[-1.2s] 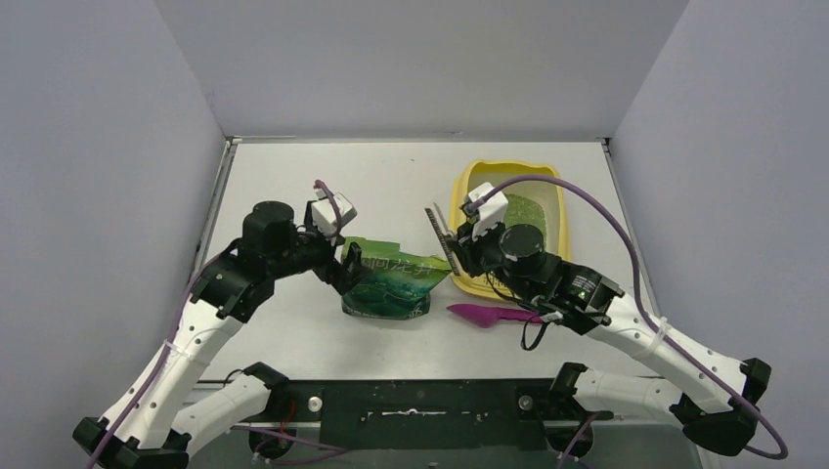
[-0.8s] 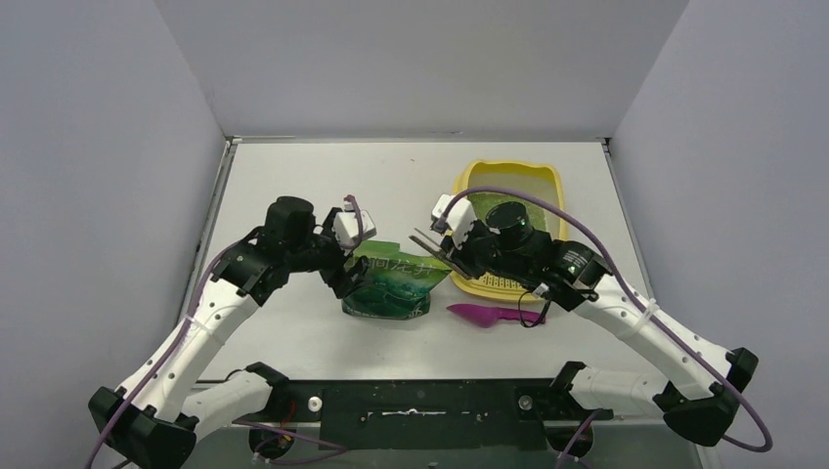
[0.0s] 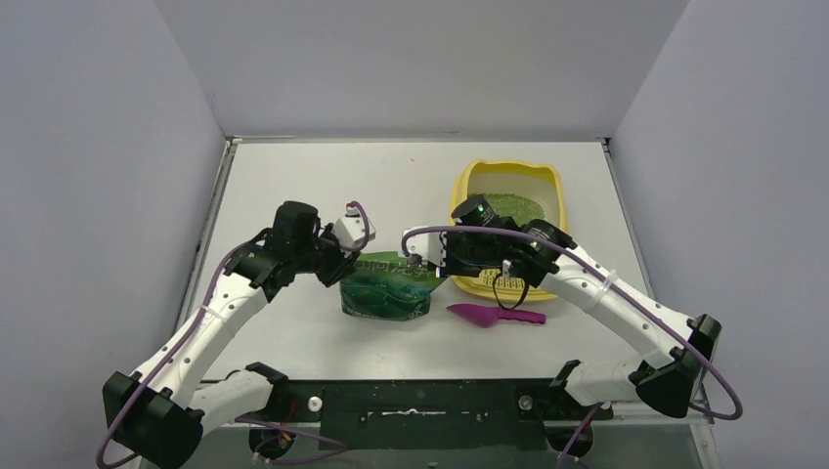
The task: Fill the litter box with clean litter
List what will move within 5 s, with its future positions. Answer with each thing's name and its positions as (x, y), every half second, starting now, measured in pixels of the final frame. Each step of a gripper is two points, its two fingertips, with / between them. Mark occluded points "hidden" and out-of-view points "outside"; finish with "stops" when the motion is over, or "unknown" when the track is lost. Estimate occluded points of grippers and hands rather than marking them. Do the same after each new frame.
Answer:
robot's right gripper: (445, 263)/(445, 257) (441, 267)/(441, 261) (434, 269)/(435, 262) (425, 268)/(426, 262) (416, 265)/(417, 259) (414, 271)/(416, 252) (420, 279)/(424, 252) (421, 273)/(424, 248) (421, 264)/(421, 259) (416, 263)/(417, 256) (416, 267)/(418, 245)

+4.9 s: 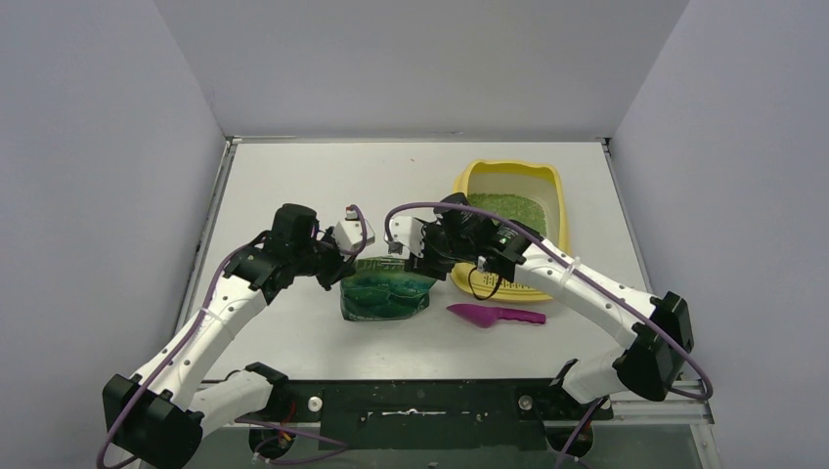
robot's left gripper: (355, 269)/(356, 271) (355, 269)/(356, 271) (355, 269)/(356, 271) (361, 262)/(371, 284) (369, 271)/(370, 273) (370, 272)/(371, 274) (370, 272)/(371, 274) (370, 272)/(370, 274) (367, 275)/(368, 277) (366, 274)/(367, 276) (348, 241)/(371, 269)
robot's right gripper: (416, 268)/(419, 246) (415, 264)/(417, 249) (416, 262)/(418, 252) (416, 263)/(417, 254) (417, 268)/(419, 252) (420, 266)/(420, 258) (419, 265)/(420, 256) (423, 270)/(428, 248) (439, 256)/(466, 225) (459, 235)/(498, 235) (482, 238)/(524, 247)

